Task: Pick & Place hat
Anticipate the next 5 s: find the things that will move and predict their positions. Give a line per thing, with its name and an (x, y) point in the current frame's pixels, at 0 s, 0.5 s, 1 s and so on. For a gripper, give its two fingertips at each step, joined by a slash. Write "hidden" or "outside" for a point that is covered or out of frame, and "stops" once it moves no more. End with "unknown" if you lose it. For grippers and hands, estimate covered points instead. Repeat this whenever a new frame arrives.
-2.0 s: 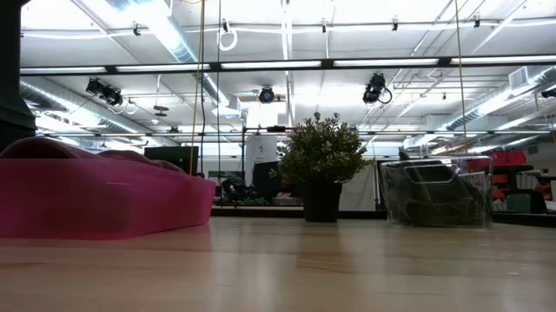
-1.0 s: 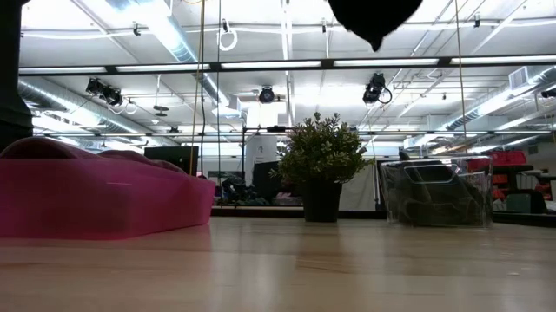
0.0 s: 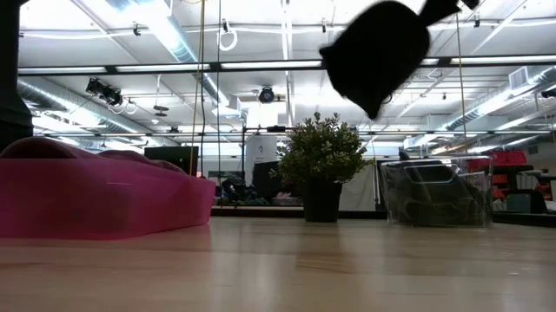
black cap: (376, 56) (407, 74) (438, 92) (451, 67) (465, 82) (480, 134) (465, 151) (456, 164) (452, 172) stops
robot's left gripper: outside (274, 2)/outside (273, 9)/outside (267, 11)/(293, 2) (265, 16)/(292, 6) (265, 16)/(293, 2) (265, 18)/(294, 2) (266, 18)/(295, 1) (266, 19)/(294, 3) stops
robot's right gripper: (410, 31)/(411, 31) (474, 66)/(473, 66) (476, 69)/(475, 69) (474, 32)/(473, 32) (499, 33)/(498, 33) (487, 91)/(486, 91) (461, 103)/(460, 103) (444, 122)/(443, 122) (429, 157)/(428, 157) (431, 165)/(430, 165) (446, 135)/(436, 134)

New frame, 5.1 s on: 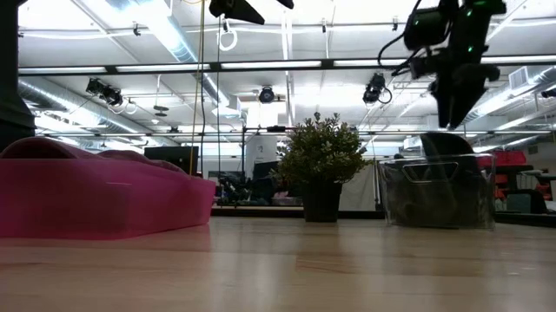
robot's left gripper: (265, 21)/(293, 6) (273, 25)/(297, 10) (293, 13)/(296, 8) outside outside outside (152, 14)/(152, 14) (158, 33)/(158, 33) (161, 42)/(161, 42) (167, 94)/(167, 94) (164, 97)/(164, 97)
robot's right gripper: (453, 127)/(443, 127) (511, 78)/(507, 85) (509, 77)/(508, 77) (490, 74)/(490, 75) (460, 61)/(460, 62) (454, 58)/(454, 59) (452, 57)/(452, 58) stops

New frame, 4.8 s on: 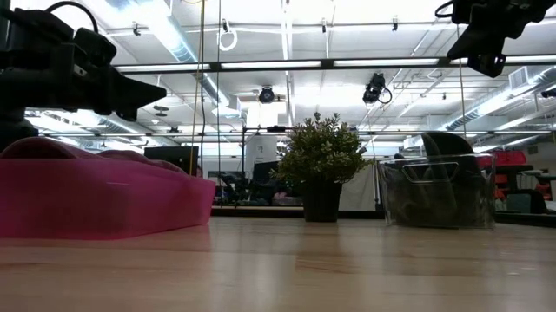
robot's left gripper: (165, 96)/(165, 96) (156, 97)/(155, 97) (152, 96)/(152, 96) (164, 103)/(164, 102) (163, 99)/(163, 99) stops
robot's right gripper: (449, 57)/(449, 58) (449, 57)/(449, 58) (450, 57)/(449, 58) (443, 50)/(443, 51) (435, 18)/(435, 18) (478, 7)/(478, 8) (480, 16)/(480, 16) (466, 52)/(466, 52) (475, 75)/(474, 75) (468, 85)/(468, 85) (468, 85)/(468, 85)

